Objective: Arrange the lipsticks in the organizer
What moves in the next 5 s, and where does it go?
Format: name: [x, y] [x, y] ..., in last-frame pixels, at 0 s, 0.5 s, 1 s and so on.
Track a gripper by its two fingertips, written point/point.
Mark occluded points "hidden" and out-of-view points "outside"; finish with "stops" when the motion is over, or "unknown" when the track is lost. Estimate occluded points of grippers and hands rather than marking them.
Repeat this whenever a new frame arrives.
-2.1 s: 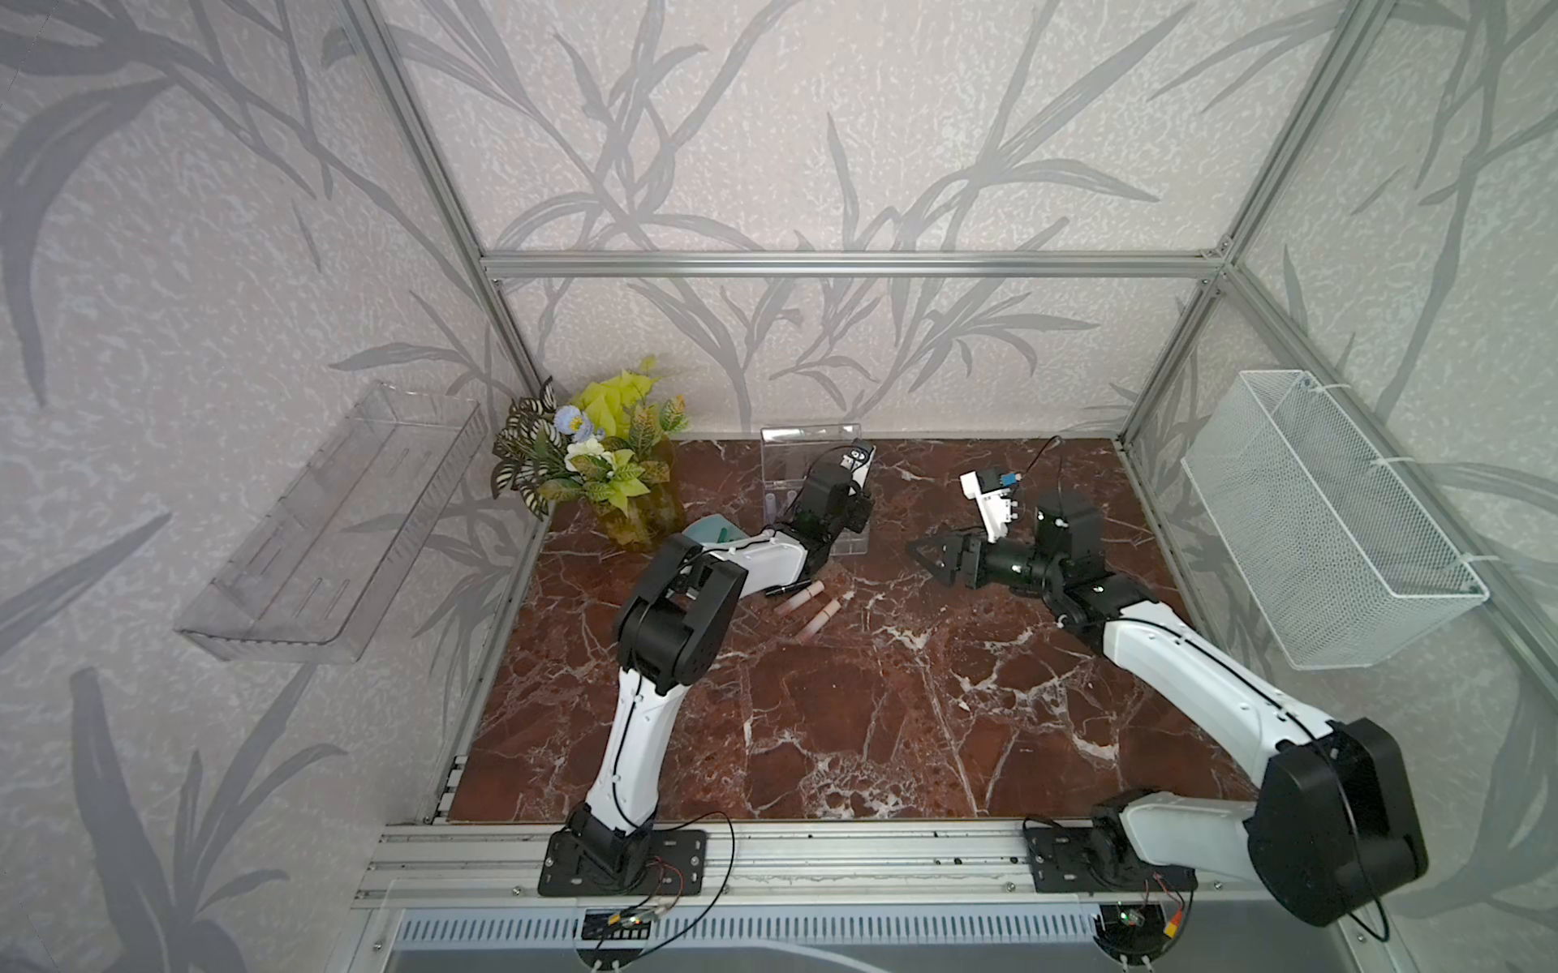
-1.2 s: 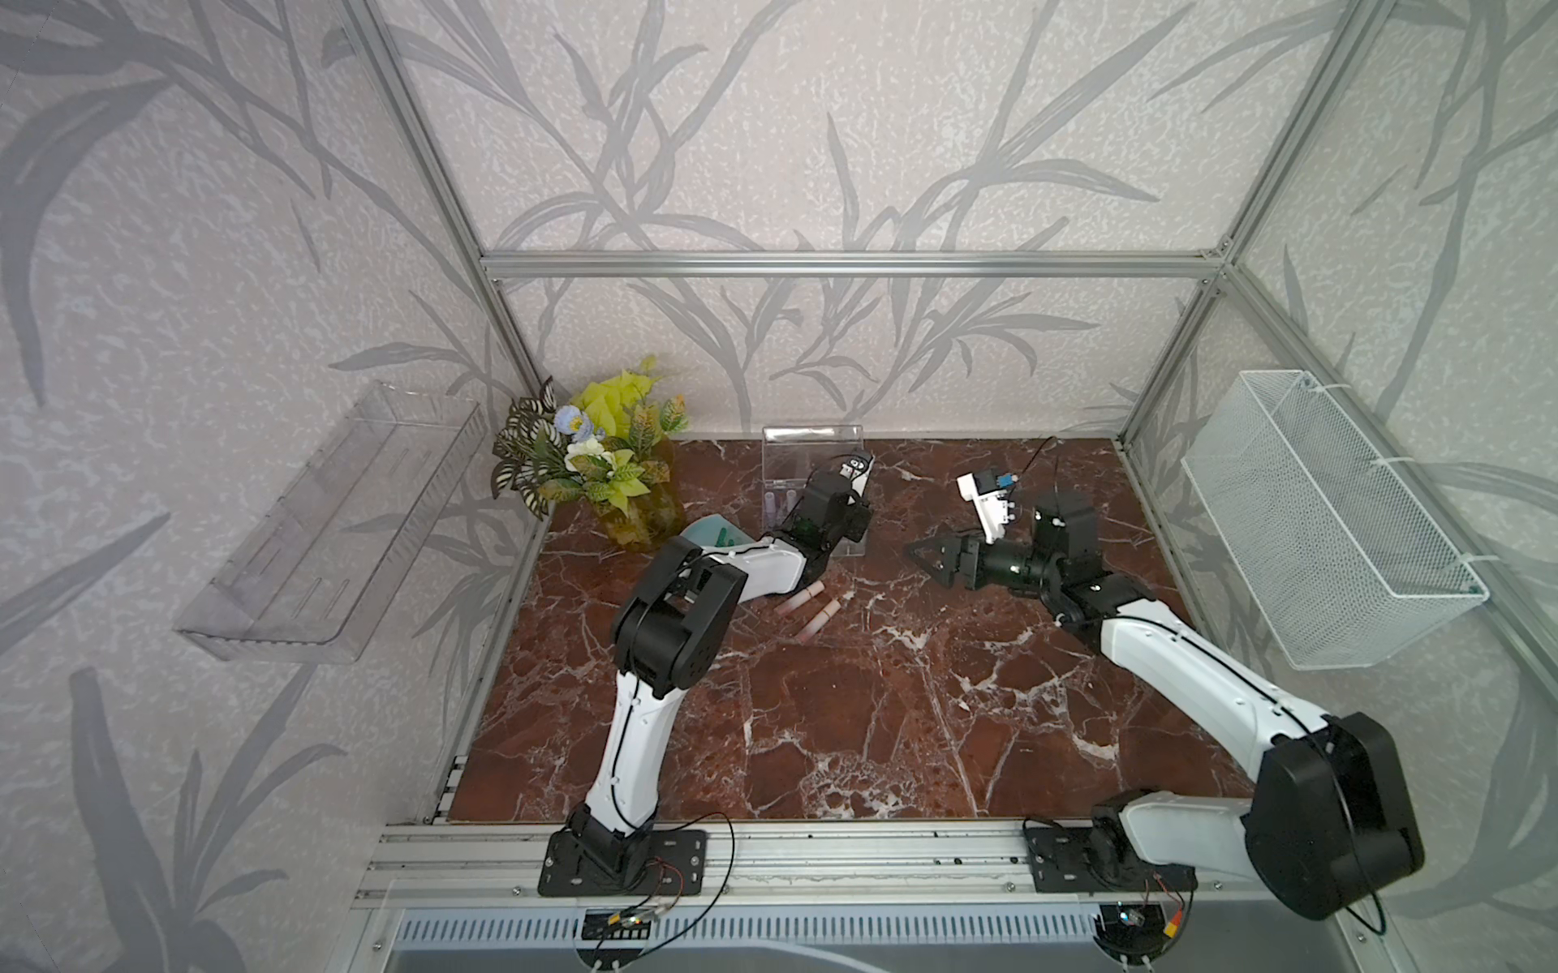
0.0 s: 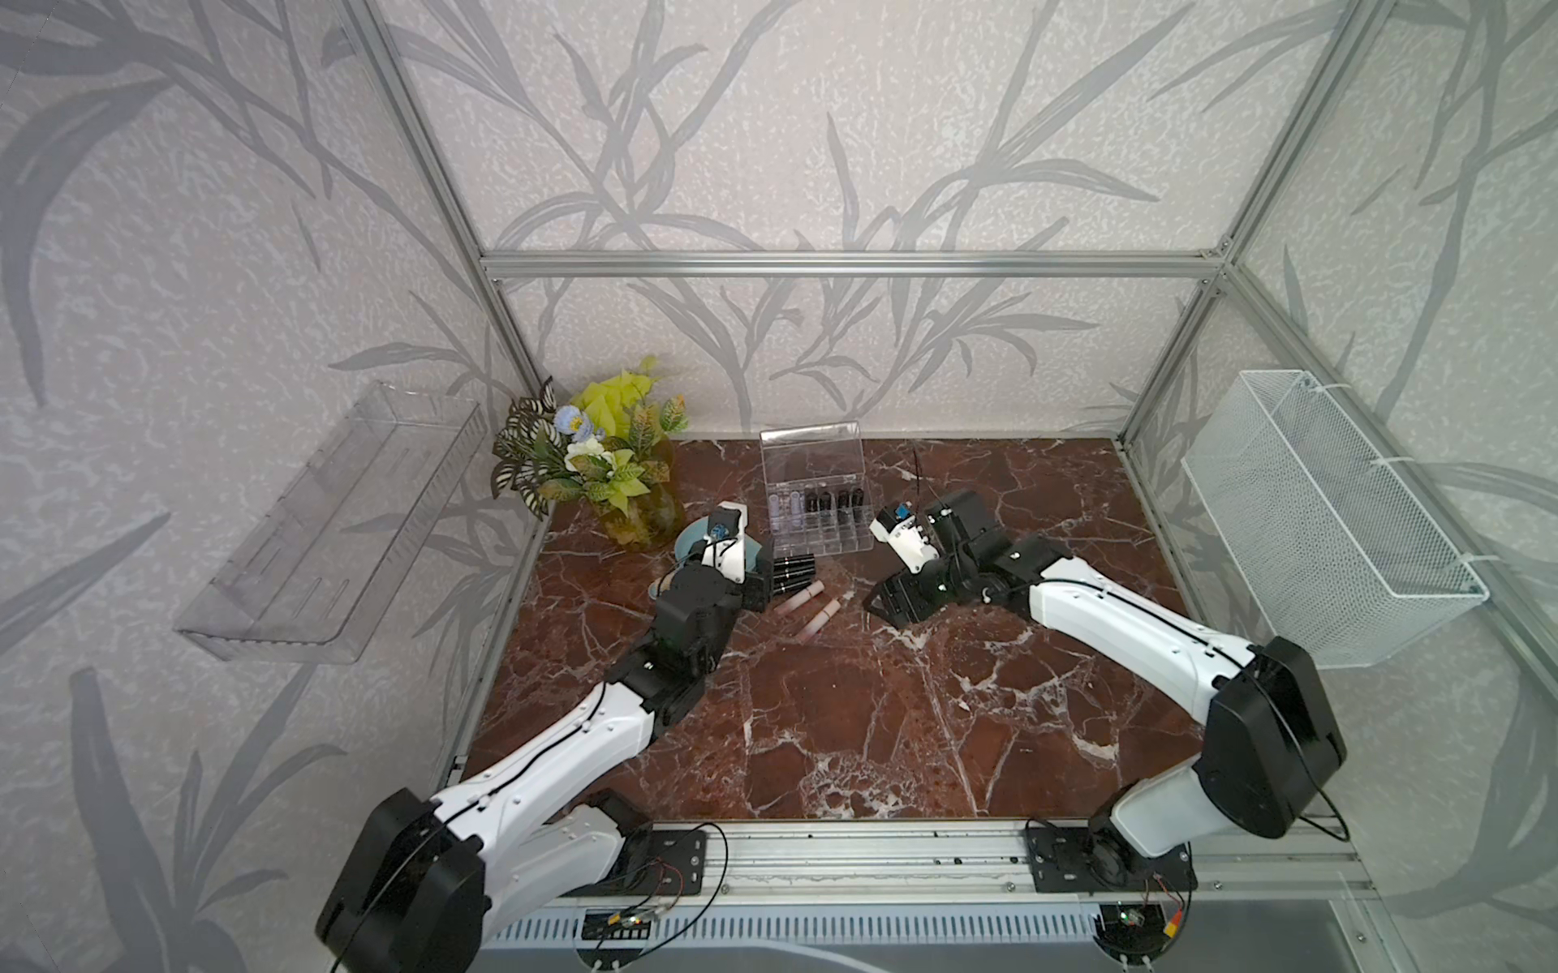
pink lipstick tube: [818, 620] [818, 620] hidden hidden hidden hidden hidden hidden [889, 601] [881, 598] [869, 603]
robot's left gripper: [731, 532]/[771, 540] [719, 591]/[753, 597] [688, 590]/[720, 593] [672, 593]/[702, 594] [667, 594]/[695, 594] [666, 595]/[694, 595] [661, 596]/[688, 596] [672, 596]/[698, 596] [712, 568]/[759, 575] [783, 552]/[808, 558] [839, 587]/[858, 595]
robot's right gripper: [865, 606]/[896, 585] [838, 650]/[864, 614] [807, 645]/[832, 595] [799, 651]/[822, 604] [799, 644]/[823, 601] [800, 643]/[821, 606] [821, 642]/[833, 623] [844, 648]/[850, 640] [905, 624]/[913, 619] [886, 618]/[892, 613] [872, 623]/[876, 618]

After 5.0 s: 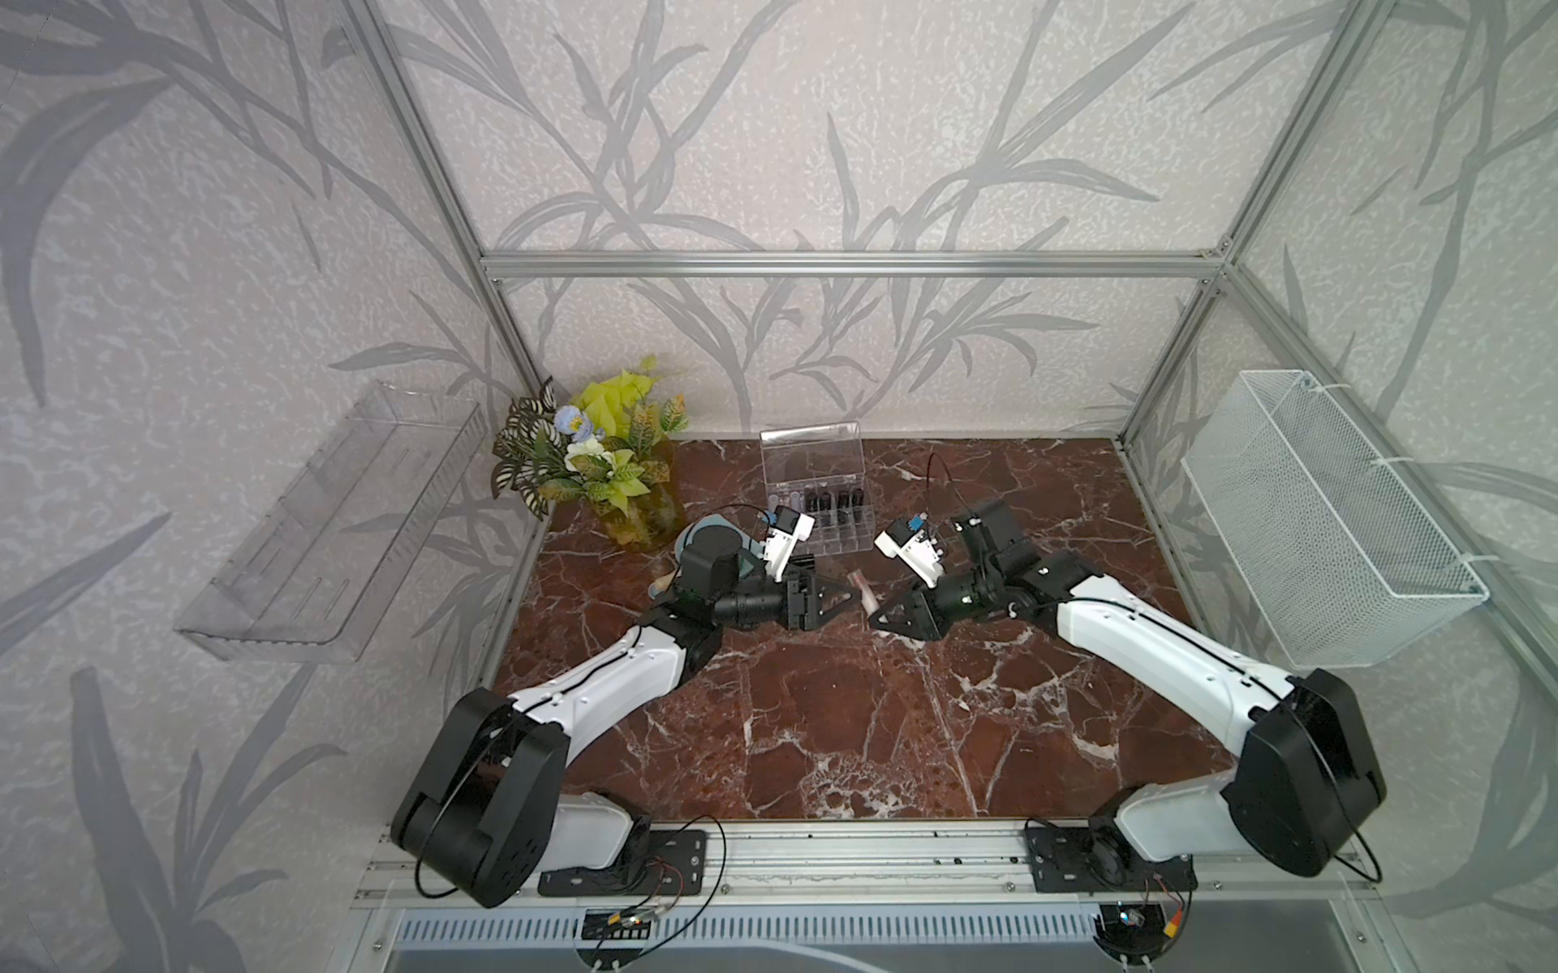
pink lipstick tube: [869, 603] [857, 620] [859, 623] [848, 598] [830, 562] hidden hidden hidden hidden hidden hidden
robot's left gripper: [839, 587]/[858, 595] [847, 588]/[857, 594] [853, 594]/[861, 600] [855, 598]/[859, 601] [820, 531]/[830, 534] [787, 510]/[798, 513] [780, 491]/[790, 493] [776, 493]/[786, 495] stops
robot's right gripper: [872, 623]/[876, 618] [862, 639]/[866, 634] [862, 639]/[866, 634] [863, 642]/[867, 636] [874, 622]/[899, 601] stops

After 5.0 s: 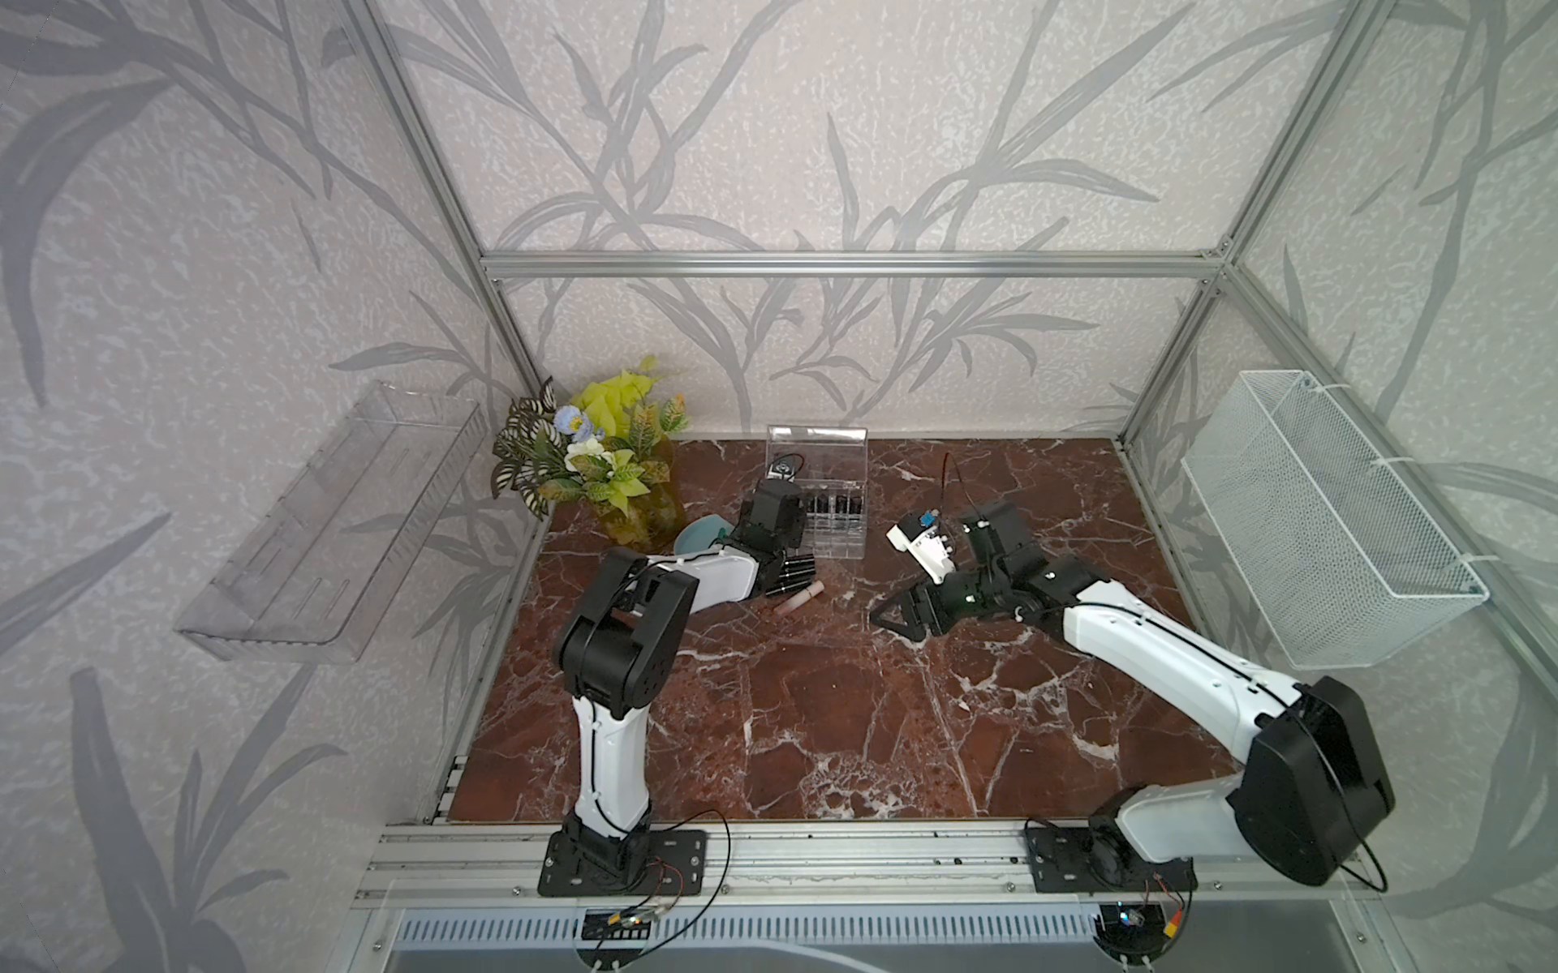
peach lipstick tube: [801, 596] [801, 596] [801, 596] [801, 596] hidden hidden hidden hidden hidden [843, 609] [861, 583]
robot's left gripper: [768, 500]/[780, 502] [757, 488]/[796, 494] [718, 547]/[759, 551] [690, 568]/[729, 567] [687, 571]/[725, 569] [688, 571]/[726, 570] [687, 570]/[725, 569] [683, 568]/[721, 567] [680, 569]/[718, 568] [724, 540]/[776, 548] [803, 548]/[837, 558]
robot's right gripper: [874, 617]/[896, 601] [870, 628]/[894, 610] [829, 631]/[860, 602] [792, 615]/[825, 582] [777, 605]/[809, 573] [777, 612]/[808, 583] [791, 628]/[819, 600] [804, 646]/[823, 623] [810, 645]/[816, 637] [862, 623]/[869, 617] [870, 611]/[876, 605]

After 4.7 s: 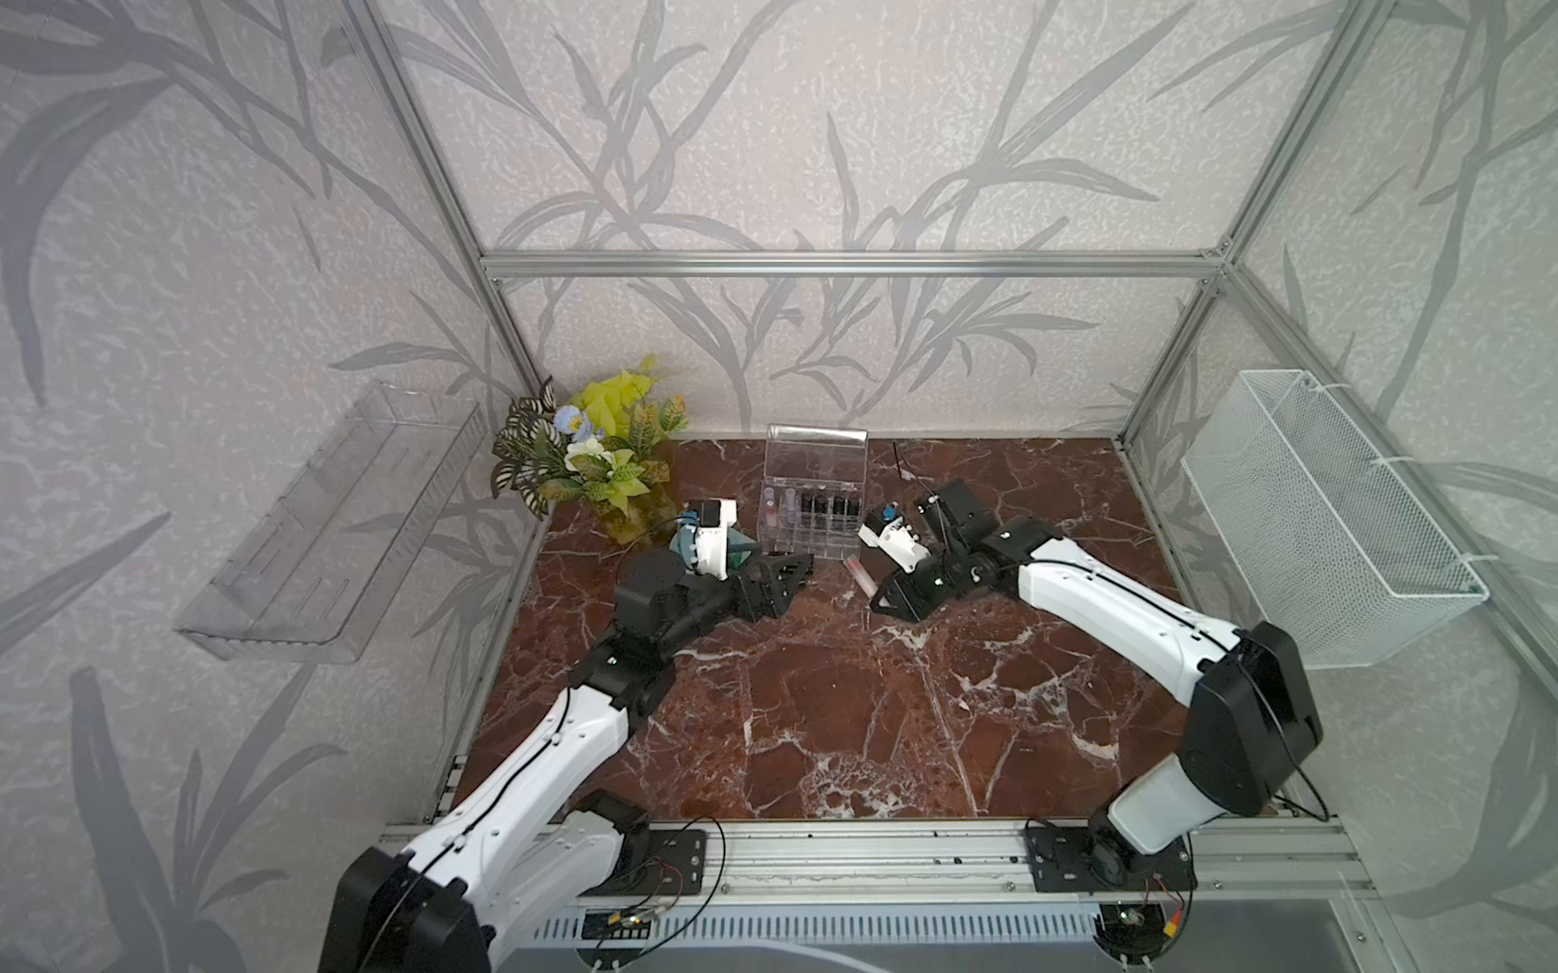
robot's left gripper: [764, 549]/[808, 559] [809, 546]/[842, 556] [827, 558]/[850, 564] [851, 565]/[861, 569] [852, 564]/[857, 566] [800, 500]/[811, 501] [790, 476]/[800, 478] stops
robot's right gripper: [873, 607]/[879, 601] [869, 607]/[874, 601] [865, 605]/[869, 600] [862, 607]/[866, 602] [859, 611]/[869, 598] [864, 602]/[894, 577] stops

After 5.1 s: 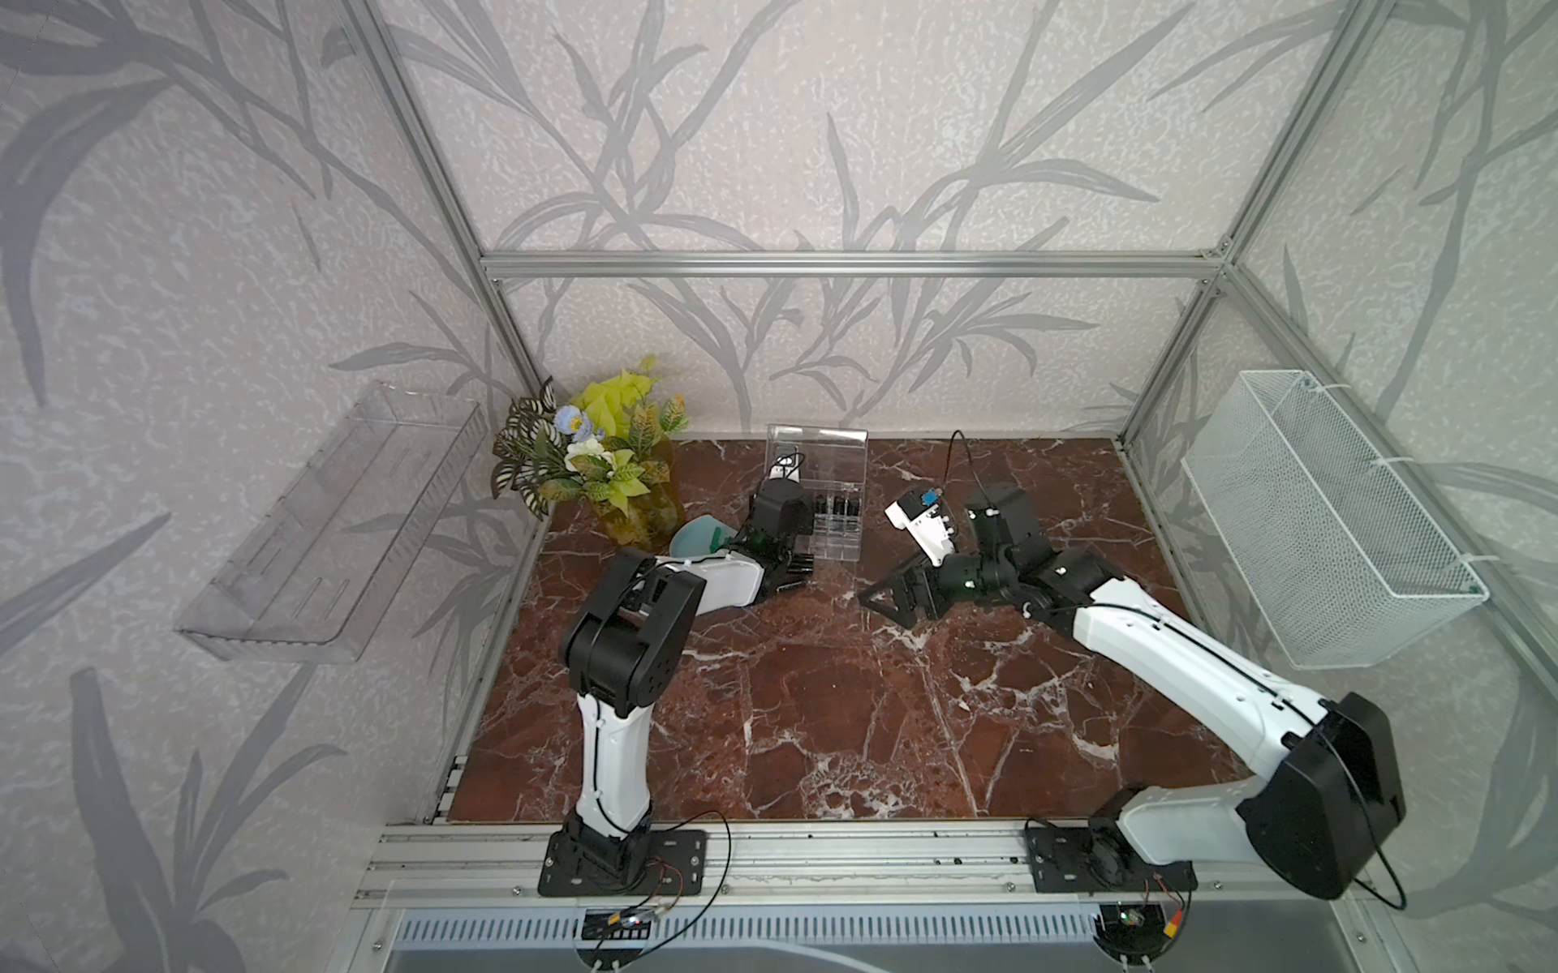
robot's left gripper: [783, 483]/[793, 484] [782, 485]/[792, 486] [780, 487]/[790, 488] [778, 492]/[788, 493] [765, 495]/[795, 497] [690, 521]/[723, 515] [653, 563]/[684, 551] [658, 561]/[687, 550] [659, 560]/[689, 550] [657, 555]/[686, 544] [651, 550]/[681, 540]
robot's right gripper: [863, 597]/[892, 573] [863, 597]/[892, 574] [862, 598]/[891, 574] [862, 599]/[890, 576] [858, 604]/[887, 581] [796, 613]/[828, 582] [772, 606]/[804, 575] [754, 597]/[785, 566] [755, 604]/[785, 573] [763, 614]/[791, 585] [765, 607]/[775, 595]

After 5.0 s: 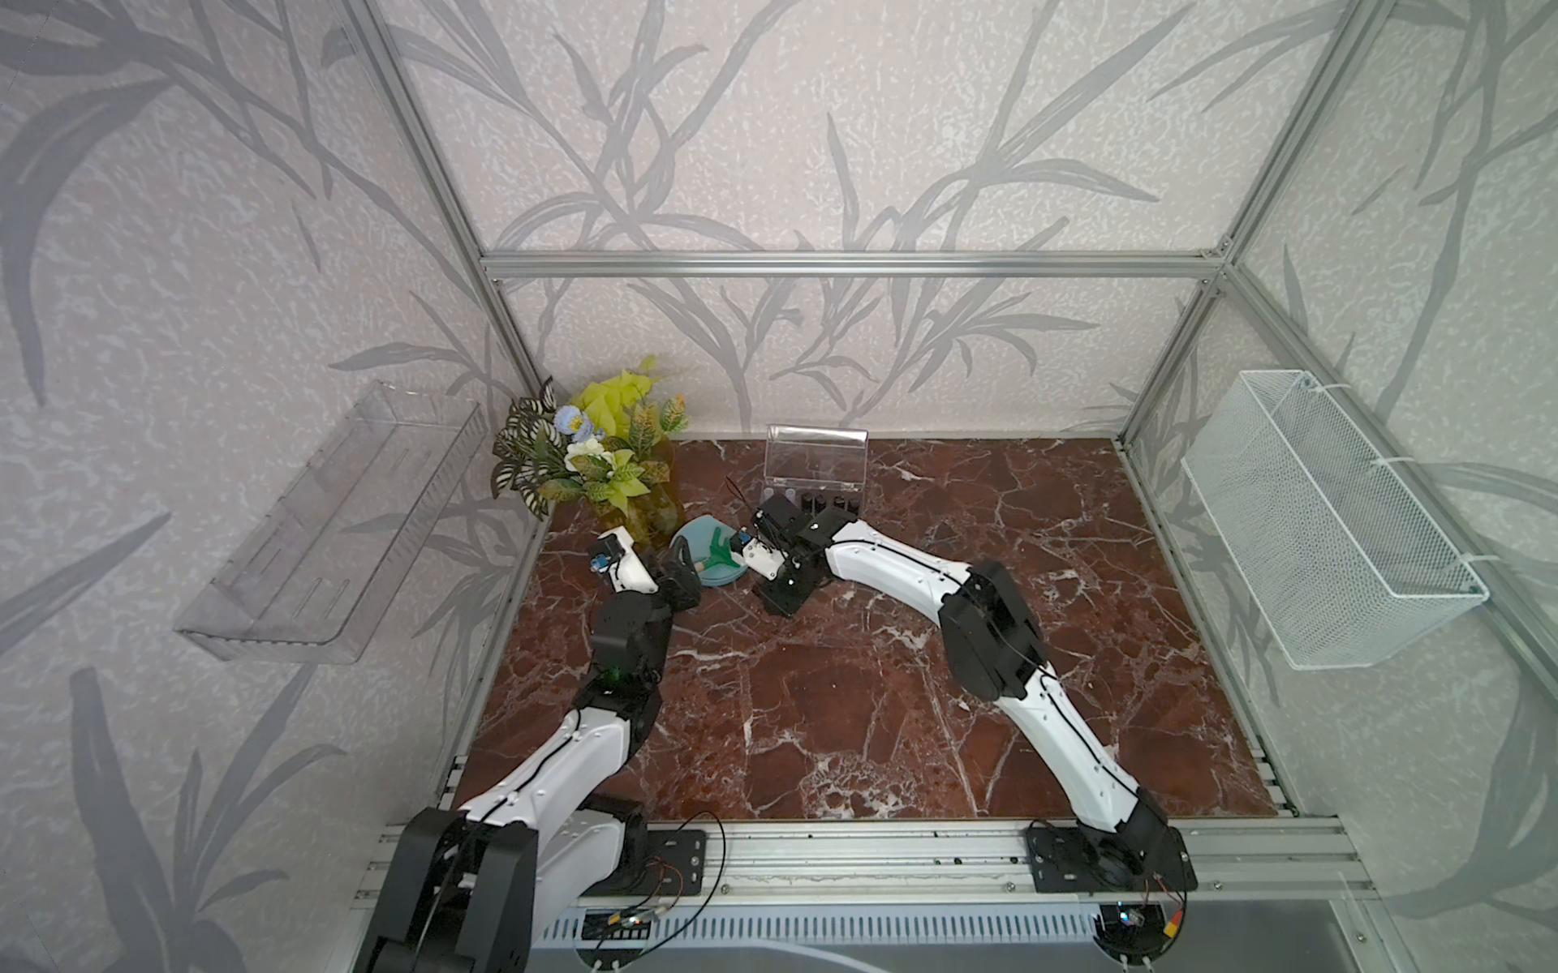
black lipstick with gold band: hidden hidden [848, 599] [840, 601] [840, 601] [840, 601] [840, 601] [840, 601] [840, 601] [828, 579] [798, 538]
robot's left gripper: [651, 550]/[681, 540] [658, 535]/[704, 524] [767, 550]/[791, 547] [820, 570]/[837, 574] [820, 574]/[834, 576] [825, 580]/[841, 583] [827, 586]/[837, 588] [828, 584]/[841, 587] [830, 583]/[839, 585] [815, 561]/[823, 562] [786, 522]/[797, 523]
robot's right gripper: [765, 607]/[775, 595] [796, 632]/[803, 624] [848, 603]/[854, 598] [840, 607]/[844, 602] [838, 606]/[841, 601] [838, 606]/[842, 601] [839, 605]/[842, 600] [838, 605]/[842, 600] [838, 607]/[841, 601] [832, 609]/[850, 587] [865, 575]/[888, 559]

